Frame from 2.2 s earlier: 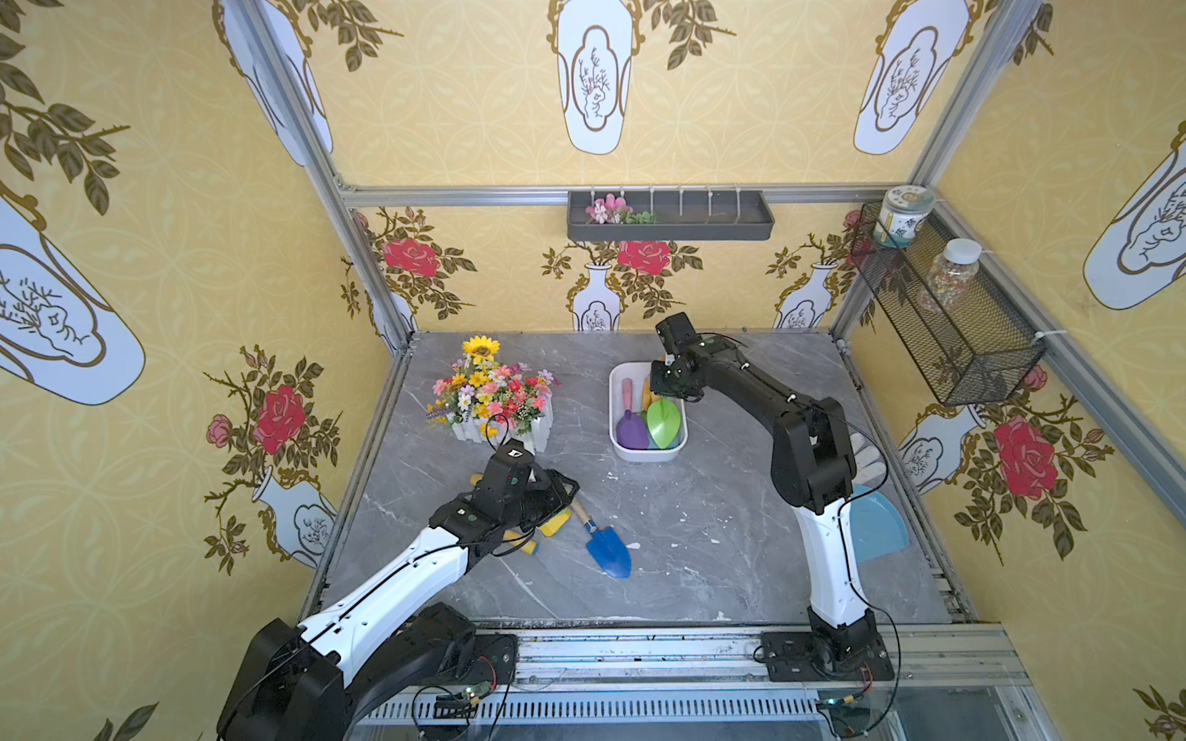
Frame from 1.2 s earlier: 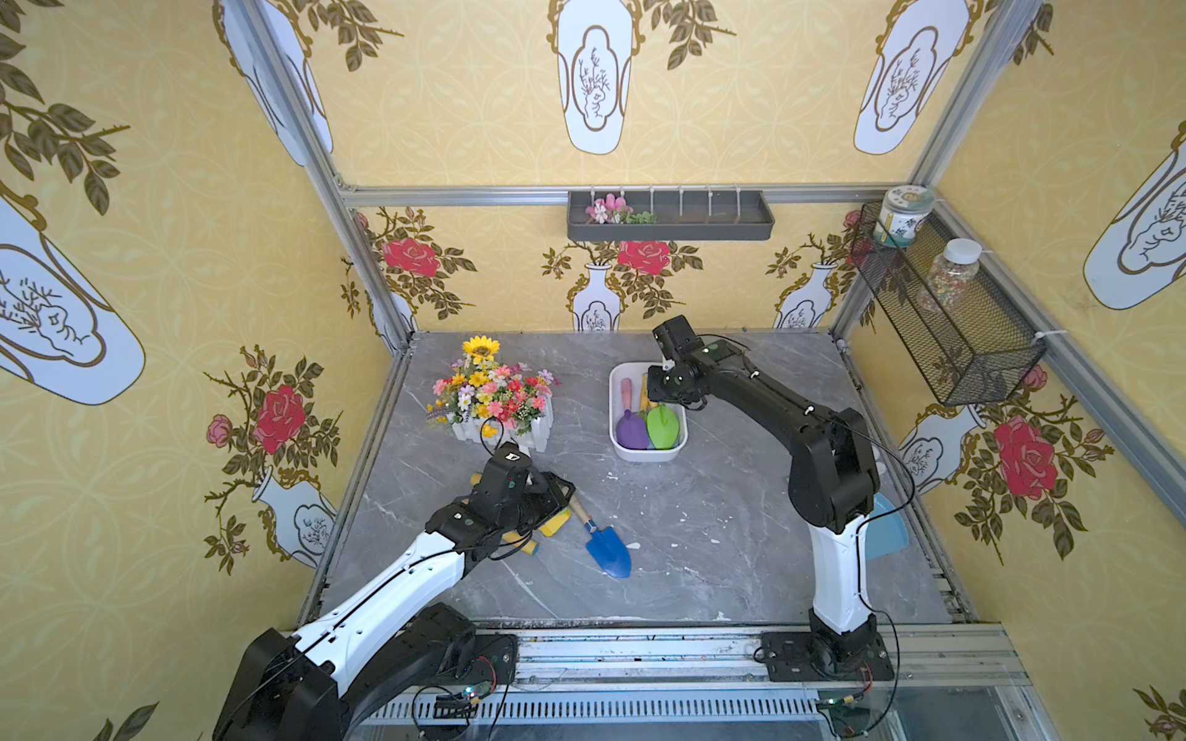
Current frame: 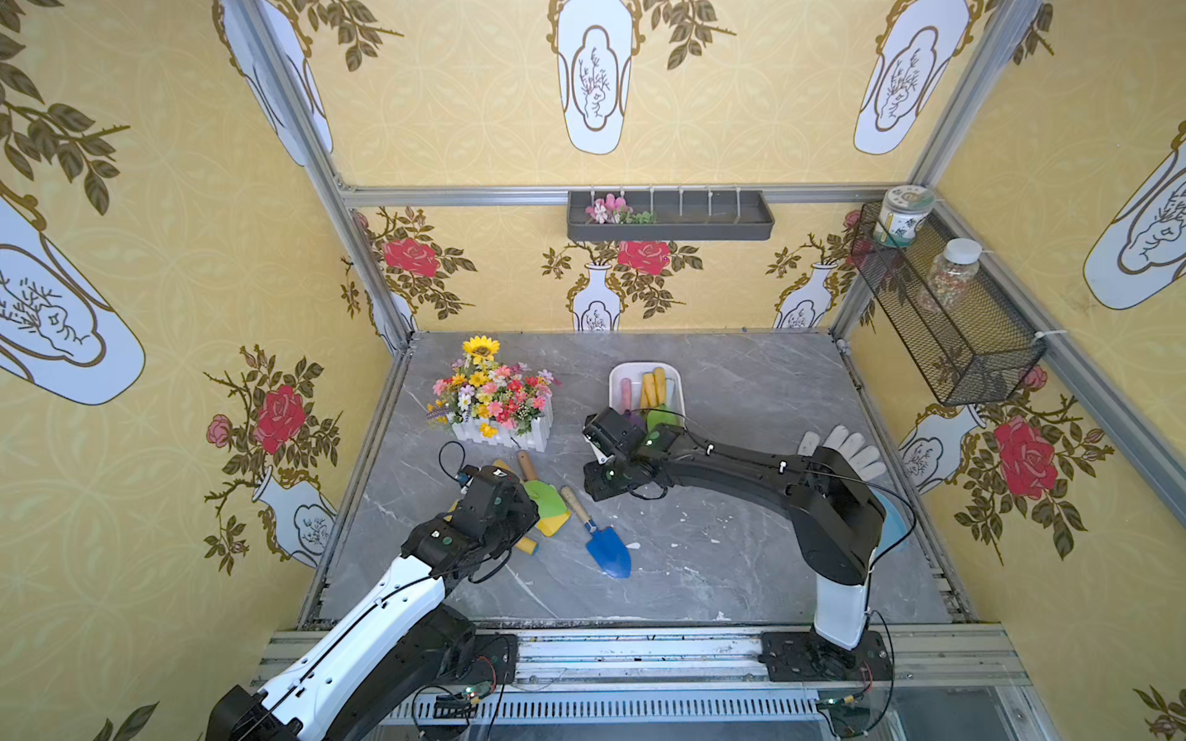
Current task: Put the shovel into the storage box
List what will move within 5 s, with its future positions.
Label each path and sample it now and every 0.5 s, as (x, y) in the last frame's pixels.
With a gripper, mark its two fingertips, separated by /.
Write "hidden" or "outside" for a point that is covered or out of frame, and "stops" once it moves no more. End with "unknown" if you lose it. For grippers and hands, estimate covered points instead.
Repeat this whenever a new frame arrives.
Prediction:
blue shovel with wooden handle: (600, 539) (600, 539) (600, 539) (598, 540) (597, 541) (597, 541) (598, 539) (606, 522) (626, 478) (642, 434) (652, 406)
left gripper: (521, 504)/(532, 519) (521, 504)/(532, 519) (521, 505)/(532, 520) (522, 507)/(533, 522) (526, 503)/(537, 518) (529, 501)/(540, 516) (531, 502)/(542, 517) (541, 494)/(552, 509) (559, 484)/(569, 499) (568, 482)/(577, 498) (569, 485)/(578, 500)
right gripper: (586, 495)/(597, 484) (573, 517)/(587, 508) (573, 518)/(587, 511) (576, 517)/(587, 513) (578, 514)/(589, 509) (578, 518)/(589, 512) (579, 519)/(589, 515) (590, 502)/(599, 499) (614, 458)/(624, 455) (633, 414)/(643, 410) (644, 386)/(654, 382)

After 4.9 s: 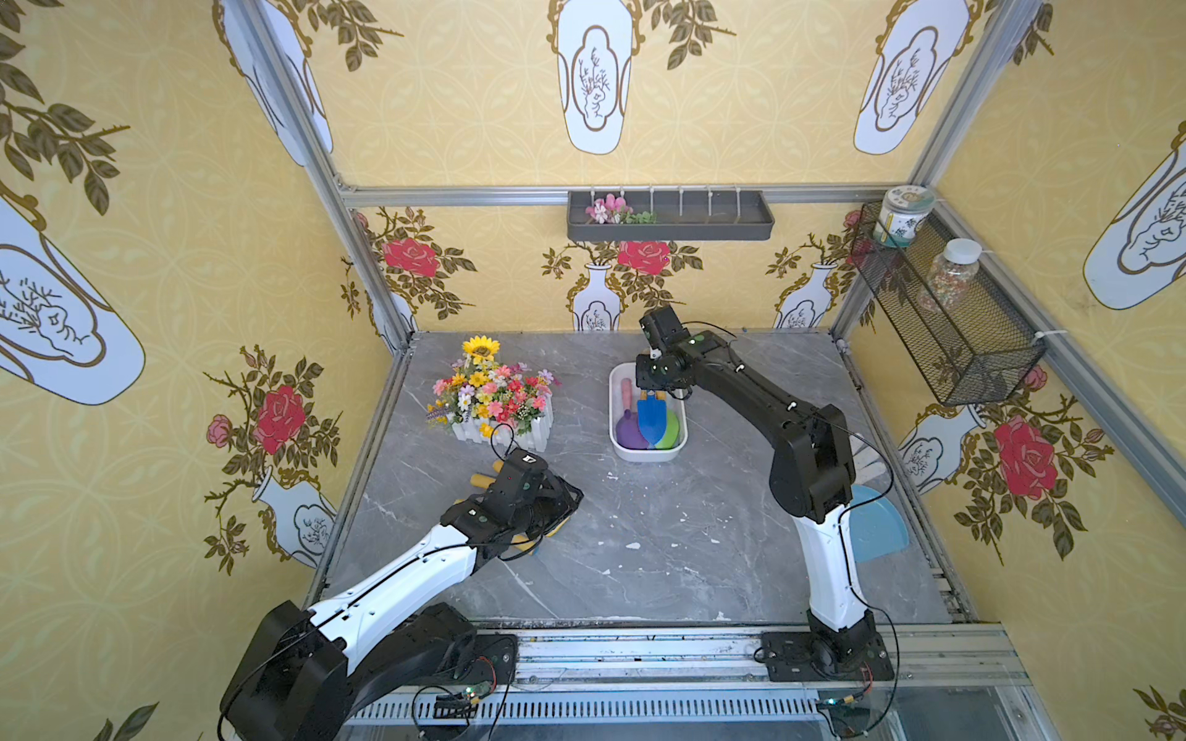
left gripper: (569, 485)/(578, 500) (568, 485)/(577, 500) (567, 485)/(577, 500) (561, 486)/(571, 501) (548, 492)/(557, 506) (528, 488)/(530, 504) (513, 477)/(506, 492) (511, 471)/(500, 486) stops
right gripper: (643, 385)/(652, 382) (648, 388)/(658, 384) (654, 391)/(665, 386) (647, 405)/(659, 397) (637, 439)/(648, 427) (625, 477)/(627, 462) (609, 504)/(604, 488) stops

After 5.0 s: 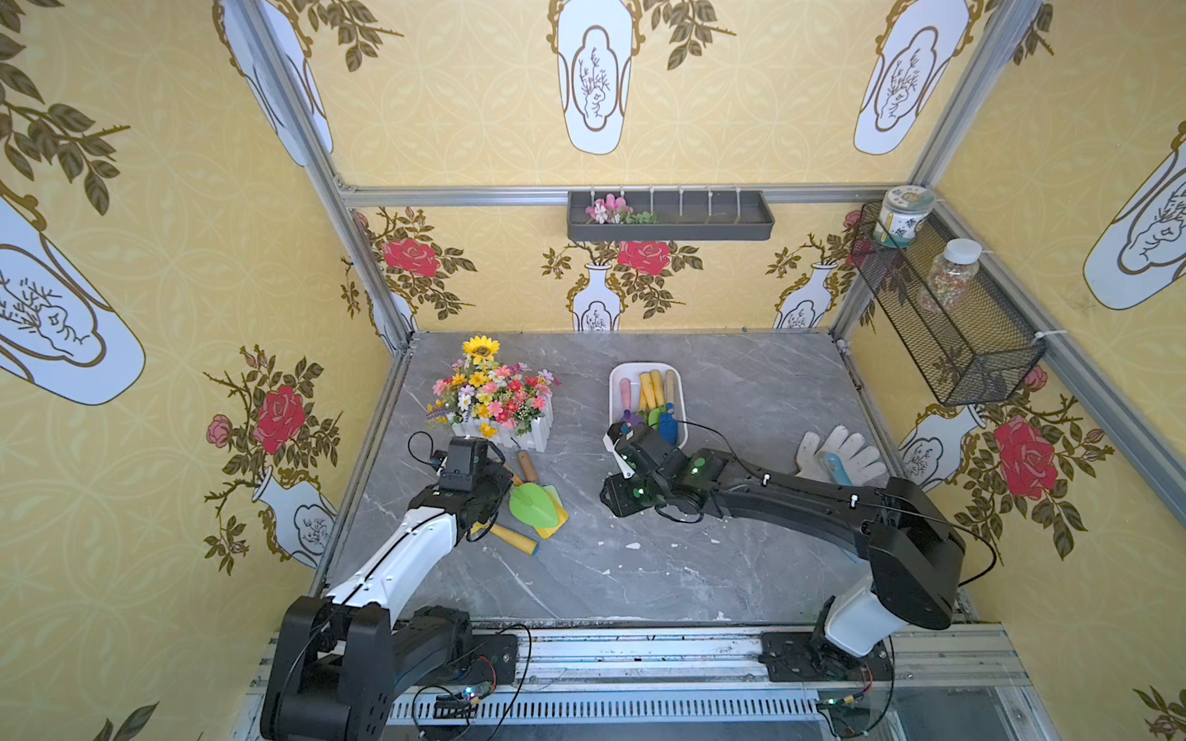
green shovel with yellow handle: (524, 495) (545, 493) (580, 491) (608, 458) (623, 413) (627, 394) (626, 405) (626, 415) stops
left gripper: (508, 472)/(500, 482) (530, 469)/(522, 477) (569, 461)/(560, 469) (602, 428)/(593, 433) (623, 385)/(613, 389) (630, 368)/(621, 372) (630, 379)/(621, 383) (630, 388)/(619, 392) (627, 389)/(613, 397) (612, 403)/(600, 416) (584, 437)/(576, 456)
right gripper: (608, 511)/(600, 495) (628, 496)/(619, 480) (650, 485)/(641, 469) (665, 487)/(658, 471) (673, 487)/(665, 471) (675, 490)/(668, 473) (675, 491)/(668, 474) (674, 492)/(667, 475) (671, 491)/(663, 475) (656, 491)/(648, 475) (632, 496)/(623, 480)

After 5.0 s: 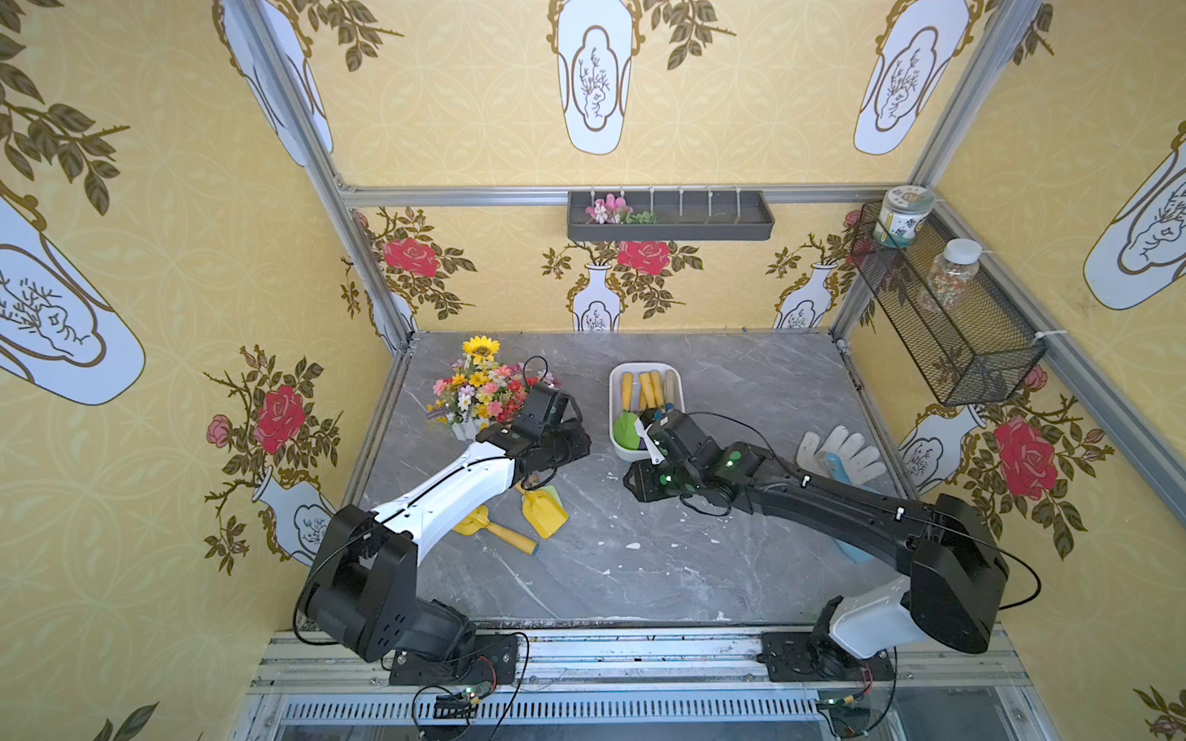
yellow scoop shovel: (536, 504) (536, 504) (536, 504) (536, 504) (534, 504) (530, 504) (535, 497) (562, 488) (588, 476) (610, 452) (627, 424)
left gripper: (584, 437)/(576, 456) (558, 471)/(547, 490) (543, 478)/(528, 496) (531, 478)/(513, 495) (525, 482)/(512, 494) (522, 482)/(513, 489) (527, 472)/(517, 480) (555, 463)/(546, 471) (584, 450)/(574, 458) (608, 427)/(599, 433) (628, 401)/(619, 406)
right gripper: (632, 496)/(623, 480) (616, 501)/(609, 484) (616, 504)/(608, 488) (620, 507)/(611, 490) (623, 508)/(614, 491) (623, 508)/(615, 491) (626, 505)/(619, 488) (644, 492)/(635, 475) (658, 484)/(649, 467) (668, 484)/(659, 468) (677, 486)/(670, 469)

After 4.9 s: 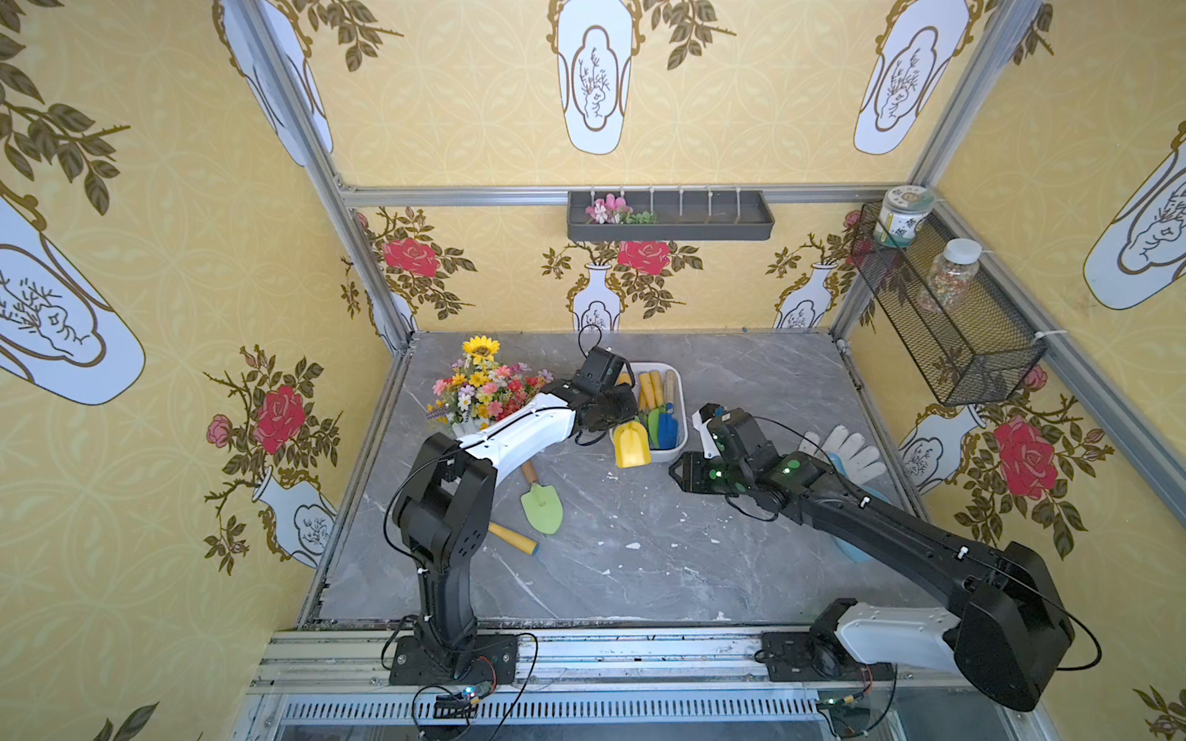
yellow scoop shovel: (626, 430) (630, 402) (628, 412) stops
left gripper: (626, 406)/(617, 411) (634, 380)/(625, 383) (632, 390)/(622, 394) (630, 396)/(617, 401) (630, 395)/(616, 404) (621, 409)/(607, 421) (597, 439)/(586, 454) (567, 476)/(554, 493) (545, 487)/(528, 498) (544, 480)/(527, 490) (542, 475)/(527, 484)
right gripper: (676, 485)/(669, 469) (680, 489)/(673, 472) (682, 489)/(675, 472) (684, 489)/(676, 472) (682, 488)/(675, 471) (666, 487)/(659, 471) (641, 495)/(632, 478) (608, 509)/(599, 495) (600, 515)/(591, 500) stops

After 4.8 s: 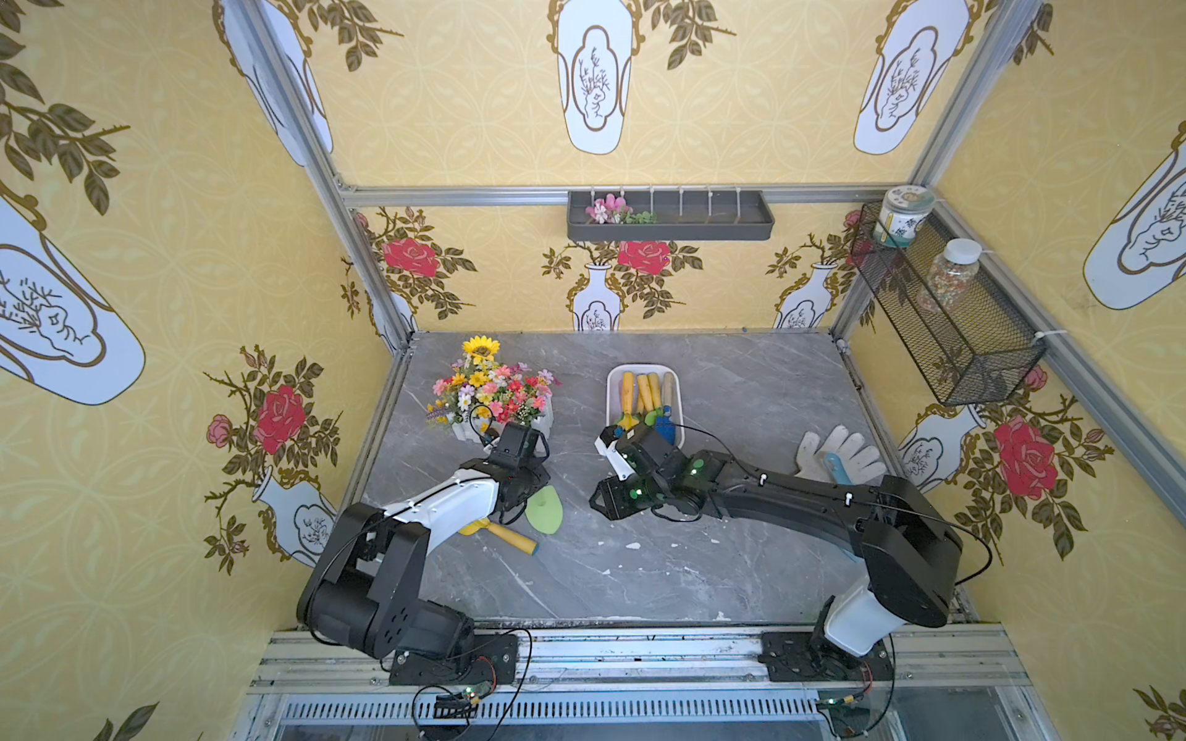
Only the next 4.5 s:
pale green shovel with wooden handle: (539, 498) (539, 497) (539, 498) (557, 496) (578, 493) (596, 478) (614, 458) (633, 430) (645, 409) (655, 406)
left gripper: (543, 476)/(526, 485) (540, 475)/(529, 482) (539, 478)/(530, 483) (556, 474)/(547, 480) (576, 471)/(567, 477) (595, 458)/(586, 463) (615, 438)/(606, 443) (636, 411)/(625, 415) (649, 390)/(639, 394) (658, 388)/(649, 392)
right gripper: (599, 515)/(589, 500) (601, 515)/(592, 500) (604, 517)/(595, 502) (616, 510)/(607, 494) (628, 506)/(619, 489) (644, 498)/(635, 482) (665, 491)/(657, 474) (686, 486)/(678, 470) (698, 489)/(690, 472) (703, 491)/(694, 474)

